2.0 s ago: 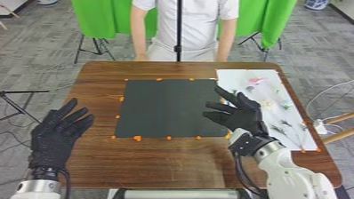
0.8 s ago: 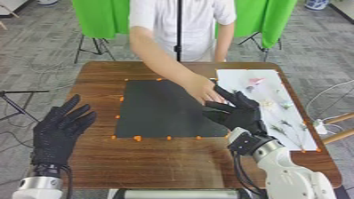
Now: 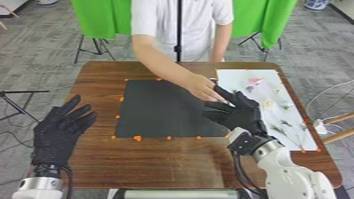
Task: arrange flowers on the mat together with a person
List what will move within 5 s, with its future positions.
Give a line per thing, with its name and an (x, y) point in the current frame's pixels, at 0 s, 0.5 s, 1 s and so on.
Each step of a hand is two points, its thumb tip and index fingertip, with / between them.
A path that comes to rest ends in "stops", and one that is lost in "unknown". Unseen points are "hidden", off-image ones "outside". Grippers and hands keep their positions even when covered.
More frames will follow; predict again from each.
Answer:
bright green leafy stem: (228, 111) (141, 103) (139, 120) stops
branched sprig with olive buds: (290, 133) (290, 133) (290, 133) (290, 133) (290, 133) (290, 133) (290, 133) (290, 133) (290, 133) (289, 130) (286, 123)
right black-gloved robot hand: (203, 113)/(205, 103) (202, 113)/(205, 103) (204, 112)/(207, 102) (213, 109)/(216, 99) (232, 103)/(235, 94) (253, 108)/(254, 99) (276, 120)/(273, 109) (299, 132)/(293, 120) (296, 139)/(290, 131) (289, 138)/(286, 132) (286, 131)/(283, 124)
human hand on the left: (216, 101)/(225, 101) (146, 93)/(143, 101) (143, 112)/(137, 119) (144, 107)/(139, 113) (144, 66)/(138, 73) outside outside outside outside outside outside

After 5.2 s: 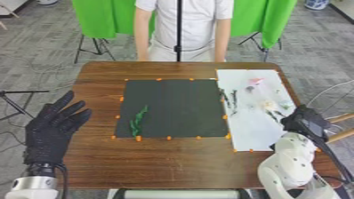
branched sprig with olive buds: (284, 120) (202, 86) (186, 106) (172, 123) (169, 126) stops
left black-gloved robot hand: (91, 111)/(84, 102) (93, 109)/(86, 100) (96, 106)/(90, 96) (100, 103)/(93, 93) (102, 102)/(96, 92) (103, 102)/(97, 93) (100, 103)/(93, 94) (96, 104)/(89, 96) (97, 106)/(90, 98) (99, 106)/(91, 99) (96, 106)/(89, 98)
right black-gloved robot hand: (285, 128)/(282, 121) (205, 91)/(204, 84) (188, 108)/(187, 100) (174, 122)/(171, 113) (168, 125)/(164, 116) (168, 122)/(159, 109) (173, 109)/(163, 93) (191, 98)/(185, 83) (217, 98)/(218, 88) (221, 105)/(225, 93) (225, 105)/(230, 93)
human hand on the left: outside outside outside outside outside outside outside outside outside (171, 60)/(172, 65) (219, 91)/(225, 91)

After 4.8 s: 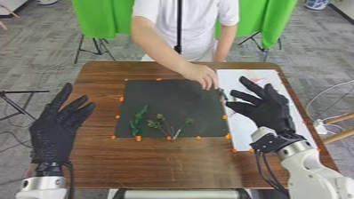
dark green forked stem: (228, 101) (222, 103) (207, 112) (199, 120) stops
small white flower: hidden hidden hidden hidden hidden (251, 106) (251, 106) (243, 103) (232, 100) (220, 96) (191, 99)
left black-gloved robot hand: (94, 104)/(87, 97) (99, 107)/(92, 99) (101, 107)/(95, 100) (102, 107)/(95, 100) (103, 107)/(96, 100) (103, 106)/(97, 100) (103, 105)/(97, 99) (103, 104)/(96, 98) (102, 103)/(95, 96) (101, 101)/(93, 95) (102, 94)/(94, 87)
right black-gloved robot hand: (226, 104)/(231, 92) (224, 107)/(228, 96) (222, 110)/(227, 99) (222, 111)/(226, 100) (231, 113)/(234, 101) (252, 116)/(252, 102) (257, 115)/(254, 106) (247, 110)/(243, 106) (235, 106)/(232, 101) (223, 101)/(221, 96) (194, 103)/(192, 98)
human hand on the left: (210, 87)/(217, 88) (216, 94)/(221, 95) (198, 102)/(204, 104) (189, 108)/(195, 111) (187, 103)/(192, 108) outside outside outside outside outside outside

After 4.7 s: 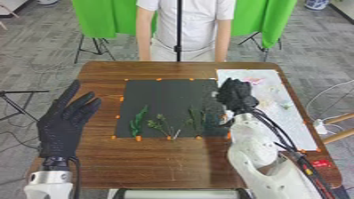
small white flower: (215, 95) (174, 102) (133, 109) (120, 115) (126, 120) stops
large cream flower: (268, 105) (268, 105) (268, 105) (268, 105) (268, 105) (268, 105) (268, 105) (268, 105) (268, 105) (230, 104) (168, 102)
left black-gloved robot hand: (101, 101)/(93, 94) (103, 89)/(95, 82) (105, 78)/(98, 70) (107, 72)/(99, 64) (107, 74)/(100, 65) (96, 83)/(88, 76) (95, 94)/(88, 87) (96, 99)/(89, 92) stops
right black-gloved robot hand: (218, 99)/(216, 94) (177, 106)/(176, 100) (137, 112)/(135, 106) (124, 117)/(121, 108) (131, 118)/(123, 107) (134, 104)/(125, 95) (176, 102)/(174, 91) (204, 104)/(207, 91) (210, 105)/(215, 92) (211, 106)/(216, 93) (212, 108)/(215, 95)
human hand on the left: outside outside outside outside outside outside (157, 47)/(153, 55) (208, 75)/(212, 77) (255, 97)/(263, 96) (227, 99)/(231, 101) (168, 98)/(167, 104)

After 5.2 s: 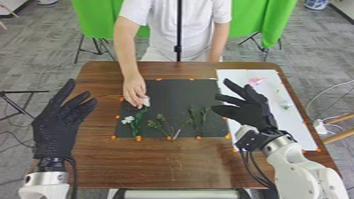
light blue flower: (285, 104) (285, 104) (285, 104) (285, 104) (285, 104) hidden hidden hidden (190, 85) hidden hidden
left black-gloved robot hand: (97, 101)/(89, 93) (97, 101)/(89, 94) (97, 102)/(90, 95) (98, 102)/(91, 95) (99, 101)/(91, 94) (99, 101)/(92, 94) (100, 100)/(93, 93) (98, 96)/(91, 88) (97, 91)/(90, 83) (99, 87)/(91, 79) (100, 86)/(93, 78)
right black-gloved robot hand: (212, 108)/(215, 96) (237, 107)/(240, 93) (262, 106)/(265, 90) (279, 107)/(280, 92) (284, 111)/(280, 101) (285, 113)/(279, 106) (282, 113)/(278, 108) (224, 97)/(224, 90) (175, 96)/(175, 88) (154, 112)/(151, 104) (156, 116)/(152, 108)

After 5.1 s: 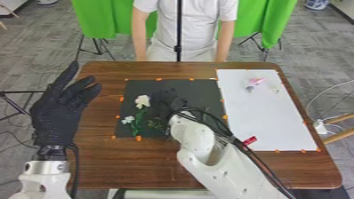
small grey-purple flower: (250, 89) (250, 89) (250, 89) (250, 89) hidden (250, 89) (250, 89) hidden hidden (177, 118) (176, 118)
left black-gloved robot hand: (101, 86)/(93, 78) (103, 87)/(96, 78) (103, 88)/(96, 80) (93, 92)/(87, 85) (91, 100)/(84, 93) (96, 101)/(89, 94) (102, 101)/(94, 94) (103, 102)/(96, 95) (101, 103)/(94, 95) stops
right black-gloved robot hand: (156, 117)/(152, 109) (158, 117)/(151, 108) (159, 114)/(148, 103) (150, 84)/(149, 72) (215, 93)/(214, 84) (217, 107)/(220, 97) (219, 108)/(223, 98) (220, 110)/(224, 100) stops
human hand on the left: outside outside outside outside (148, 54)/(143, 60) (186, 65)/(190, 68) (240, 90)/(249, 89) (236, 94)/(241, 95) (208, 104)/(213, 105) (180, 114)/(184, 116) (178, 111)/(177, 118)

